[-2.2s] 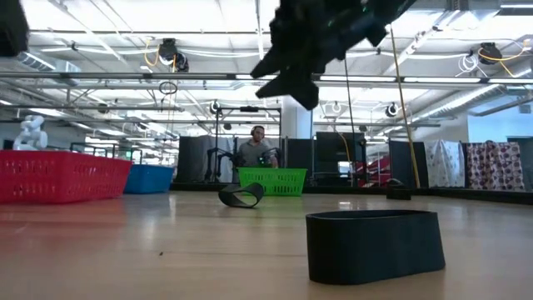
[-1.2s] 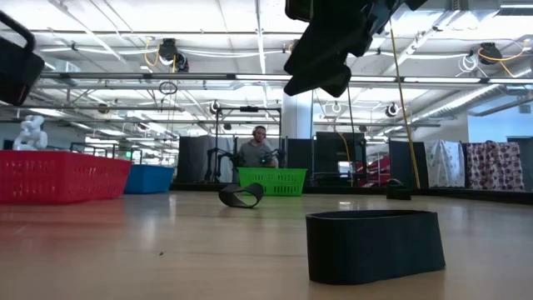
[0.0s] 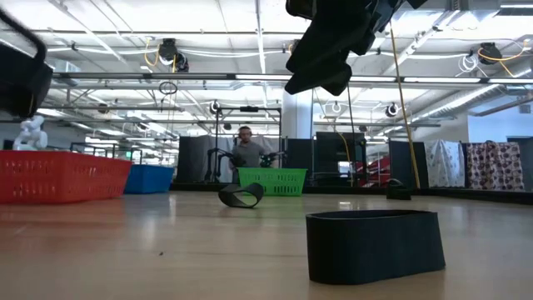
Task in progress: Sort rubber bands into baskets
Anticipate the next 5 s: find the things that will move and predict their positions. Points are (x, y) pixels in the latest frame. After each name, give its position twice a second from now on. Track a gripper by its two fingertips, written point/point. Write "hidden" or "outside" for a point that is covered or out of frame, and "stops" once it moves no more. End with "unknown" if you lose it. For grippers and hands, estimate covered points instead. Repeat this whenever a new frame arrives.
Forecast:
black rubber band: hidden hidden (81, 160) (247, 109) (252, 140) (263, 159) hidden hidden hidden hidden hidden
robot's left gripper: outside outside (99, 163)/(99, 163) (260, 109)/(260, 109) (258, 143)/(258, 143) (265, 165)/(268, 164) (258, 162)/(265, 163) (241, 141)/(245, 140) (196, 144)/(182, 140) (284, 26)/outside (377, 169)/(398, 155)
robot's right gripper: (291, 69)/(288, 89) (291, 70)/(288, 89) (293, 97)/(294, 104) (331, 109)/(323, 114) (335, 123)/(326, 124) (336, 147)/(329, 143) (337, 146)/(329, 143) (334, 145)/(328, 141) (395, 166)/(383, 164) (405, 137)/(387, 141) (397, 127)/(379, 132)

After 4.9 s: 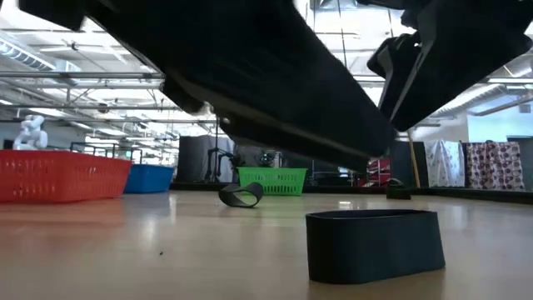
black rubber band: (375, 247) (375, 247) (374, 232) (331, 196) (260, 147) (254, 149) (261, 156) (259, 158) hidden hidden hidden
black rubber band: (398, 190) (398, 190) hidden hidden (398, 190) (398, 190) (398, 190) (398, 190) (398, 190) (398, 190) (386, 182)
robot's left gripper: (363, 153)/(379, 133) (362, 198)/(379, 196) (382, 250)/(406, 253) (318, 178)/(318, 178) (250, 126)/(250, 126) (257, 148)/(257, 148) (262, 161)/(263, 161) (258, 160)/(262, 160) (252, 155)/(261, 154) (211, 124)/(215, 118) (223, 96)/(219, 85)
robot's right gripper: (397, 127)/(379, 132) (397, 126)/(379, 131) (393, 123)/(375, 128) (396, 126)/(377, 131) (385, 125)/(368, 127) (340, 110)/(333, 105) (311, 103)/(319, 95) (325, 129)/(333, 120) (340, 137)/(347, 127) (404, 130)/(412, 119) (401, 178)/(409, 172)

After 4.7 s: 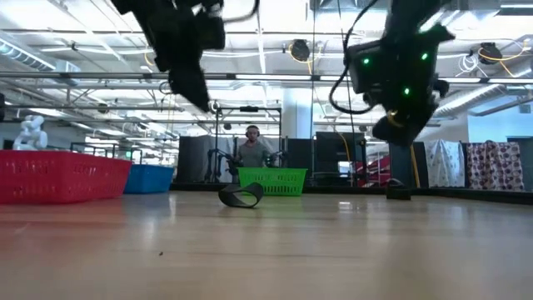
black rubber band: (398, 190) (379, 177) (359, 165) (335, 153) (295, 145) (279, 155) (269, 162) hidden hidden hidden hidden
green plastic basket: (272, 182) (272, 182) (272, 182) (272, 182) (272, 182) (272, 182) (276, 182) (283, 182) stops
robot's left gripper: (208, 113)/(207, 104) (224, 99)/(221, 89) (229, 97)/(227, 88) (235, 128)/(239, 120) (238, 126)/(245, 116) (234, 131)/(236, 117) (220, 132)/(216, 120) (230, 168)/(219, 171) (238, 170)/(225, 177) (256, 187)/(244, 201) (260, 192)/(251, 203)
robot's right gripper: (406, 146)/(413, 136) (395, 188)/(404, 183) (403, 200)/(406, 199) (324, 149)/(324, 149) (288, 147)/(288, 147) (267, 161)/(270, 162) (272, 164)/(279, 167) (290, 110)/(295, 116) outside/(361, 22) outside/(520, 55) outside

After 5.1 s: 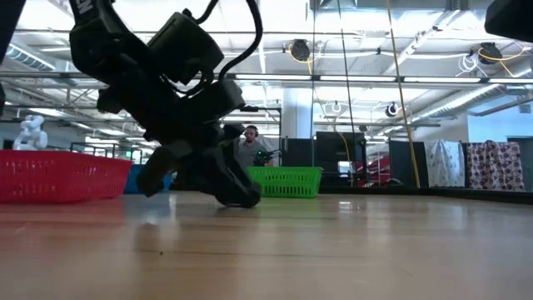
black rubber band: (239, 195) (286, 144) (283, 130) (281, 142) hidden hidden hidden hidden hidden hidden hidden
robot's left gripper: (258, 195)/(252, 203) (297, 152)/(297, 152) (295, 130)/(295, 130) (294, 141)/(295, 140) (282, 155)/(289, 150) (282, 151)/(290, 144) (315, 77)/(318, 58) (386, 83)/(392, 64) outside outside outside
robot's right gripper: outside (488, 120)/(455, 118) (488, 183)/(462, 169) (482, 183)/(457, 170) (481, 182)/(456, 169) (481, 182)/(455, 169) (501, 164)/(469, 154) outside outside outside outside

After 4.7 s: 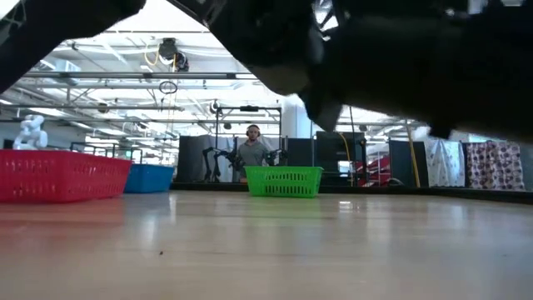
robot's left gripper: outside outside outside outside (281, 168)/(281, 168) (273, 161)/(273, 161) (275, 162)/(275, 162) (280, 161)/(282, 162) (253, 142)/(253, 144) (219, 81)/(220, 80) (154, 98)/(155, 97)
robot's right gripper: outside outside outside outside outside (426, 44)/(429, 42) (393, 102)/(401, 95) (396, 109)/(403, 101) (396, 137)/(402, 128) (309, 167)/(313, 160) (289, 169)/(289, 169)

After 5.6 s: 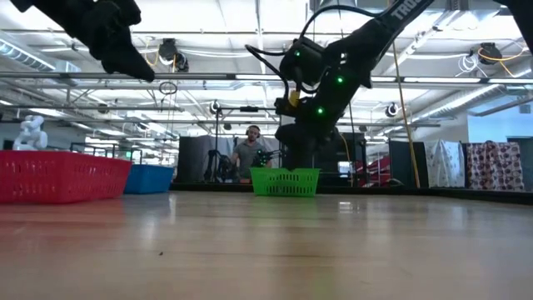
robot's left gripper: (154, 80)/(154, 75) (165, 74)/(159, 63) (146, 33)/(136, 21) (150, 80)/(145, 72) (155, 92)/(153, 85) (143, 83)/(139, 74) (147, 87)/(143, 78) (146, 92)/(143, 84) stops
robot's right gripper: (289, 168)/(289, 168) (272, 139)/(272, 139) (333, 92)/(333, 92) (375, 112)/(375, 112) (379, 119)/(379, 119) (381, 120)/(381, 120) (392, 138)/(392, 138) (406, 161)/(406, 161) stops

